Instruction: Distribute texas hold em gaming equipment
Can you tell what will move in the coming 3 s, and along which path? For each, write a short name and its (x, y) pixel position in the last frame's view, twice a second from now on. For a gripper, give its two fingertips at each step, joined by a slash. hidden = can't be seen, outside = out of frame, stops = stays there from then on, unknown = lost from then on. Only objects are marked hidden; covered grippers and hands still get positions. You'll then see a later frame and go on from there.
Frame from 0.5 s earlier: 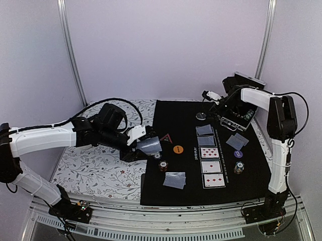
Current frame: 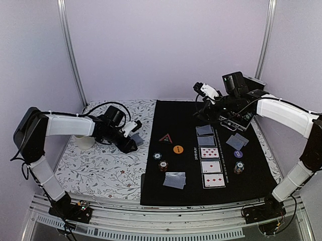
blue-backed card deck: (134, 141) (134, 144) (133, 147) stops
left gripper: (137, 147)/(133, 136) (138, 151)/(132, 140) (135, 140)/(128, 131) (115, 122)/(109, 119) (93, 130)/(85, 128) (92, 127)/(83, 127) (92, 124)/(81, 125)
right gripper: (194, 116)/(199, 112) (197, 117)/(203, 113) (210, 112)/(216, 108) (234, 114)/(241, 112) (243, 139)/(250, 135) (243, 135)/(252, 132) (243, 130)/(254, 127)

